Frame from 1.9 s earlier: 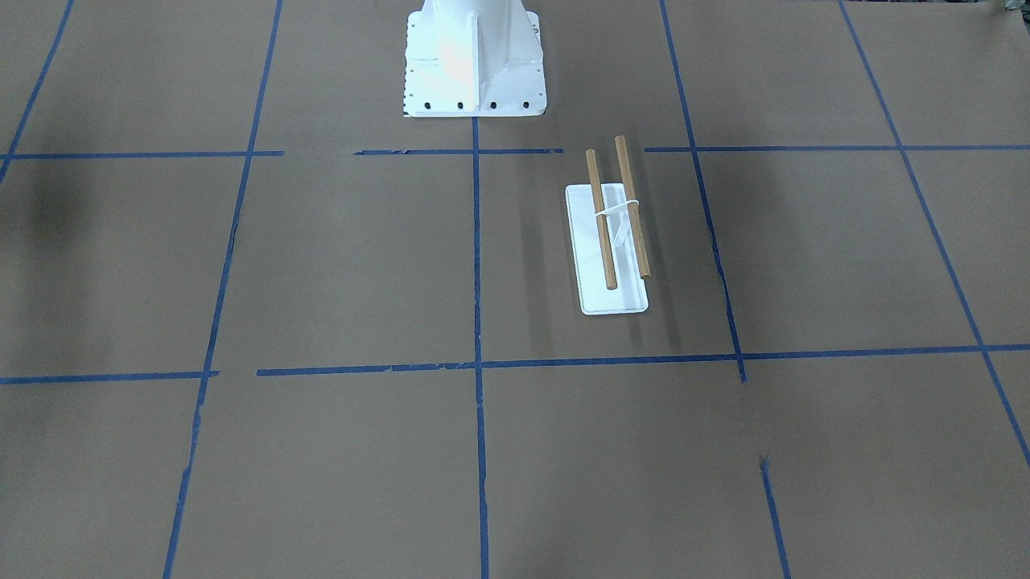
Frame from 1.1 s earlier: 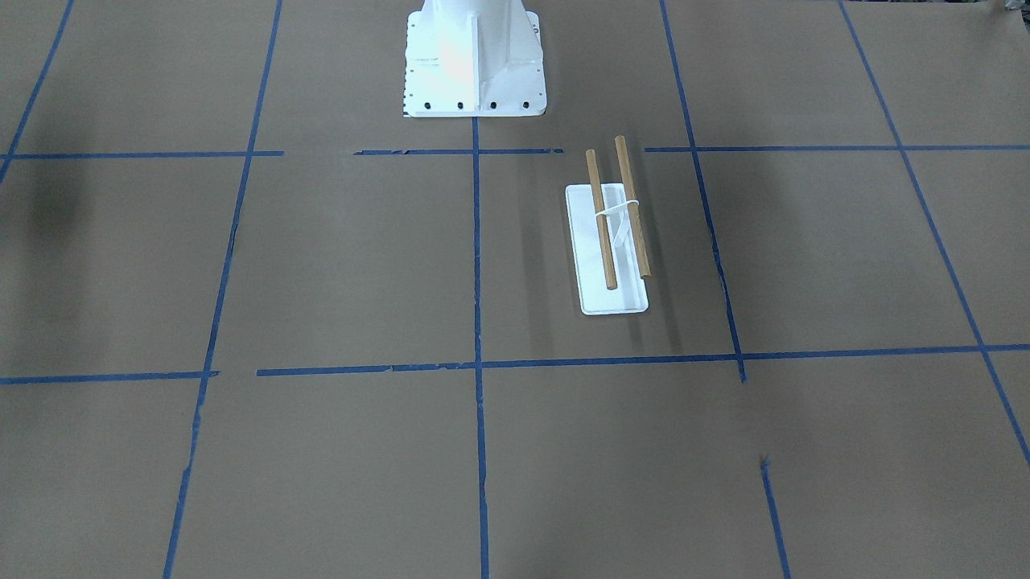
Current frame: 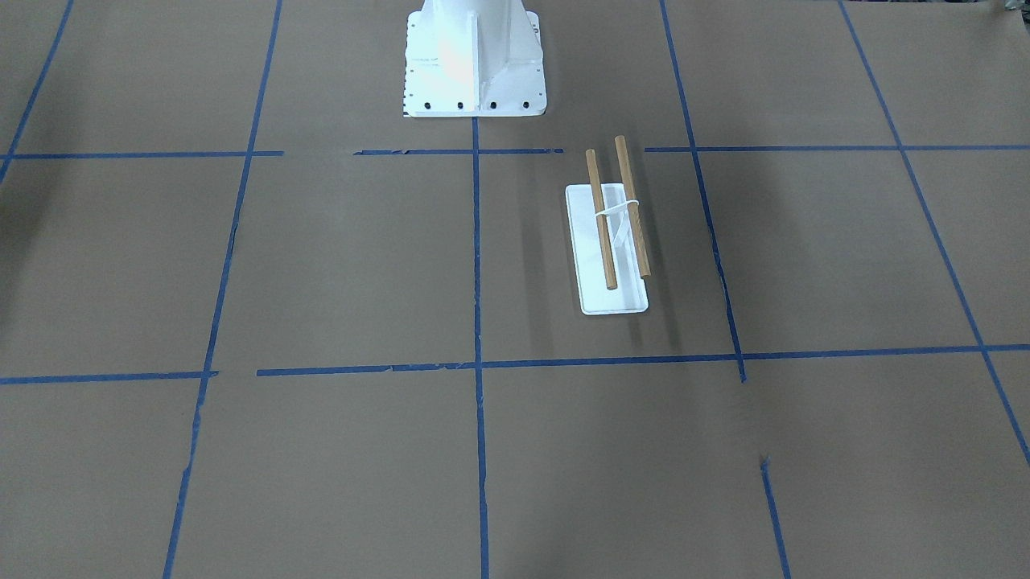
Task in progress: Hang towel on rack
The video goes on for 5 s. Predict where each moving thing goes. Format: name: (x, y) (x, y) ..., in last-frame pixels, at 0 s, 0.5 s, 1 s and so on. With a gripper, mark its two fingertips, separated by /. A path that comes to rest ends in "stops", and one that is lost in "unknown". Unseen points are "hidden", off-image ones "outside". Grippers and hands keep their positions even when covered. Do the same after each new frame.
purple towel: hidden hidden hidden hidden hidden hidden hidden (71, 183) (180, 171) (269, 159) (331, 149)
robot's left gripper: outside outside outside outside outside outside/(979, 197) (979, 197)/(916, 191) (859, 190)/(804, 191) (745, 170)/(694, 176) (657, 146)/(610, 164) (582, 129)/(539, 159)
robot's right gripper: outside outside outside outside outside outside outside outside (139, 127)/(138, 128) (287, 110)/(286, 111) (365, 91)/(363, 92)

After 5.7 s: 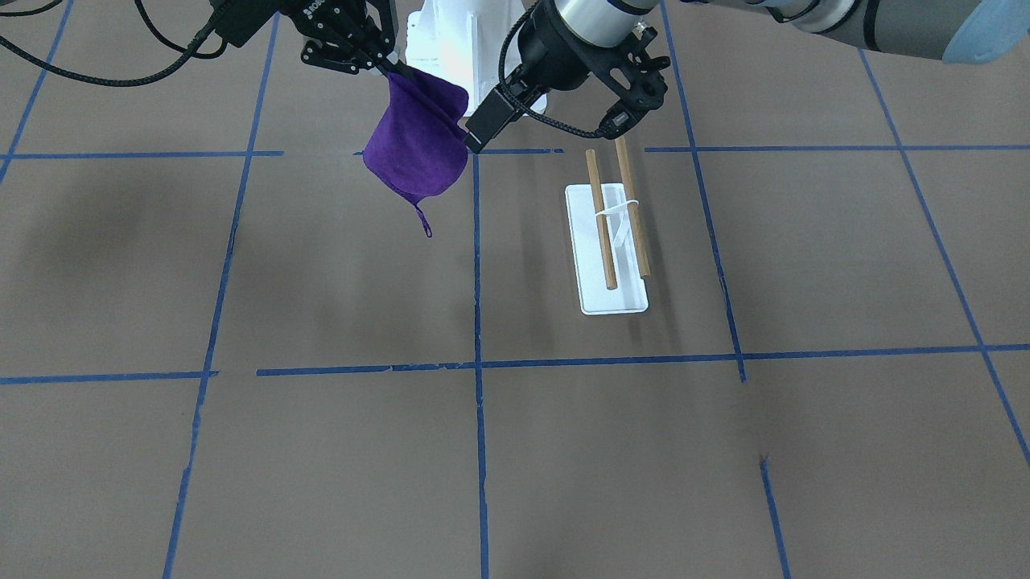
purple towel: (418, 135) (428, 130) (432, 127) (436, 124) (439, 121) (453, 140) (470, 163) (489, 185) (533, 177) (564, 192) (586, 196)
robot's left gripper: (509, 110)/(466, 145) (484, 111)/(439, 148) (471, 114)/(432, 145) (451, 127)/(444, 133) (448, 121)/(447, 122) (450, 117)/(448, 118) (457, 139)/(456, 140) (495, 152)/(494, 153) (543, 149)/(542, 150) (577, 165)/(576, 166) (620, 172)/(619, 173)
robot's right gripper: (409, 81)/(408, 82) (426, 72)/(424, 73) (433, 66)/(432, 67) (435, 64)/(434, 65) (440, 62)/(429, 71) (446, 45)/(399, 84) (398, 70)/(343, 109) (363, 93)/(306, 126) (341, 108)/(284, 138) (318, 122)/(259, 150) (306, 129)/(248, 156)

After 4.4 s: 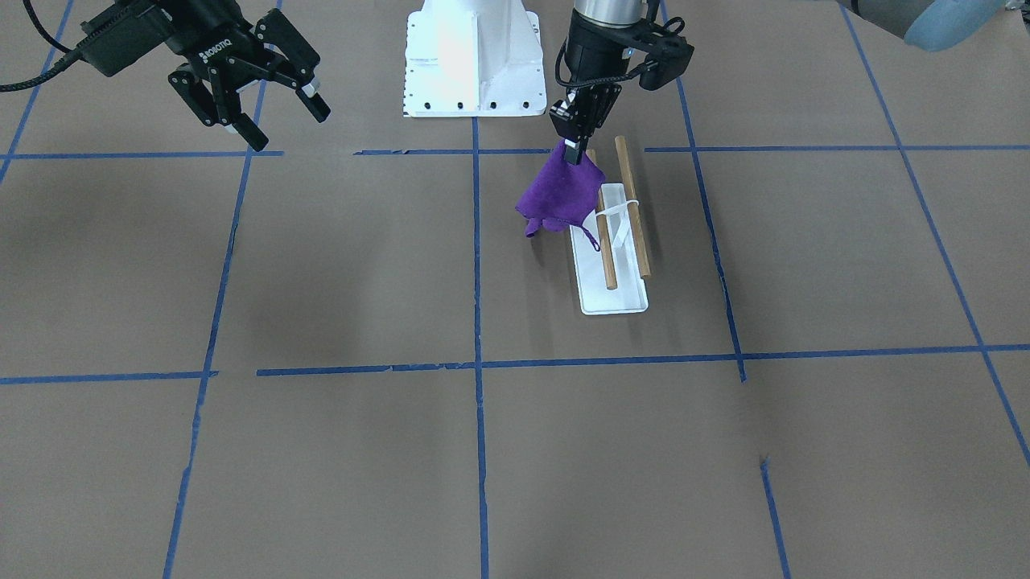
purple towel: (562, 191) (583, 196) (605, 200) (618, 206) (624, 208) stops
robot's left gripper: (572, 164)/(571, 164) (616, 172)/(615, 172) (645, 174)/(645, 175) (671, 184)/(670, 185) (683, 194)/(682, 194) (687, 200)/(686, 201) (688, 203)/(687, 204) (688, 202)/(683, 208) (707, 183)/(675, 212) (828, 173)/(778, 199) (1010, 186)/(927, 194)
robot's right gripper: (320, 121)/(262, 149) (307, 129)/(248, 156) (305, 130)/(246, 157) (304, 131)/(245, 157) (304, 131)/(245, 157) (303, 131)/(244, 158) (301, 130)/(242, 157) (298, 128)/(239, 155) (292, 125)/(233, 153) (223, 151)/(157, 172) (109, 198)/(24, 211)

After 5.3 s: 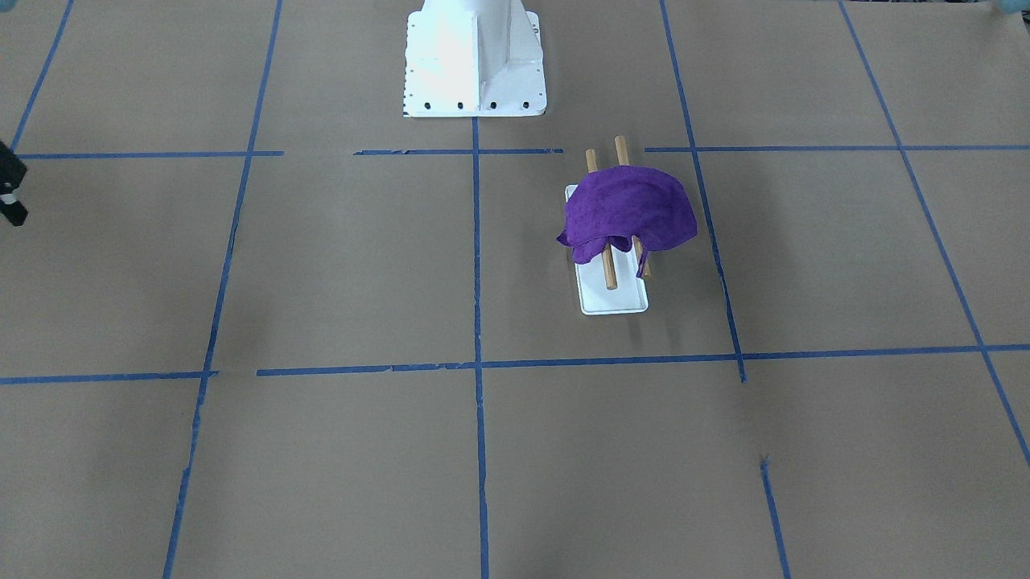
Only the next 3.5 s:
robot's right gripper: (11, 224)/outside outside outside outside stops

